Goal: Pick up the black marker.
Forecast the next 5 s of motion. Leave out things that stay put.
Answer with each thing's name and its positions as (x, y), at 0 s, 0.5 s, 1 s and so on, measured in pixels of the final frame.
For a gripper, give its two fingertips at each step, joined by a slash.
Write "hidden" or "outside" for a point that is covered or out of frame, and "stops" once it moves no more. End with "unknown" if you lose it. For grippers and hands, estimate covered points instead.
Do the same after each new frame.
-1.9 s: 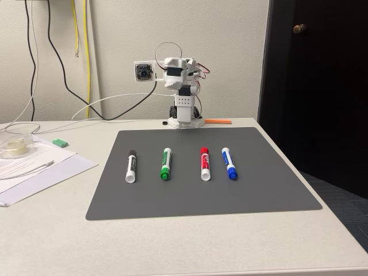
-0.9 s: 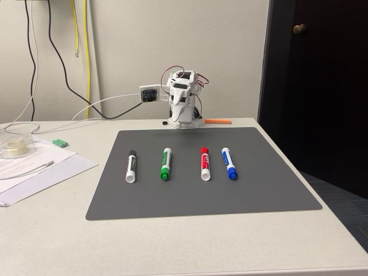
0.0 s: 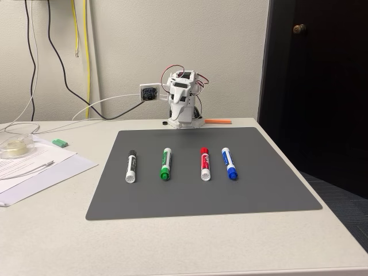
white robot gripper: (175, 117)/(176, 118) (175, 117)/(176, 118) (175, 116)/(175, 117) (175, 118)/(176, 120) (177, 128)/(178, 129) (178, 129)/(179, 130) (177, 128)/(178, 129) (178, 120)/(179, 121) (174, 117)/(175, 117) (156, 119)/(157, 120) (136, 120)/(137, 122)

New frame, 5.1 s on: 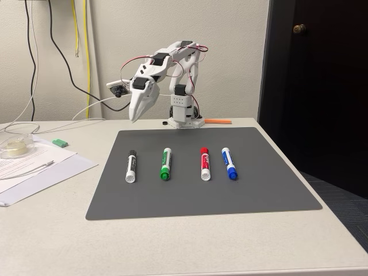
black marker: (132, 166) (132, 166) (132, 166) (132, 166) (132, 166) (132, 166) (132, 166) (132, 166) (132, 166) (134, 166) (140, 166)
white robot gripper: (132, 121)/(133, 122) (129, 124)/(131, 125) (132, 124)/(133, 125) (134, 121)/(136, 123) (128, 126)/(130, 128) (129, 136)/(132, 137) (133, 144)/(138, 145) (128, 147)/(142, 149) (124, 153)/(142, 155) (128, 161)/(144, 163) (133, 164)/(144, 164)

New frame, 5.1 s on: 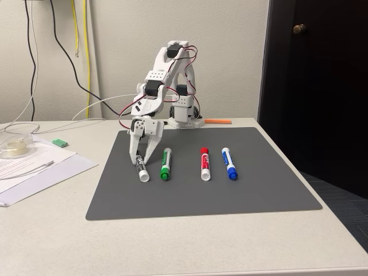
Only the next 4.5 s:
black marker: (141, 166) (141, 166) (137, 143) (133, 121) (133, 113) (134, 104) (135, 96) (143, 87) (151, 78) (156, 72)
white robot gripper: (134, 164)/(144, 164) (134, 164)/(144, 164) (131, 142)/(141, 143) (128, 120)/(138, 121) (128, 112)/(138, 114) (128, 104)/(139, 106) (130, 97)/(140, 98) (137, 88)/(147, 89) (144, 80)/(154, 80) (148, 75)/(159, 75)

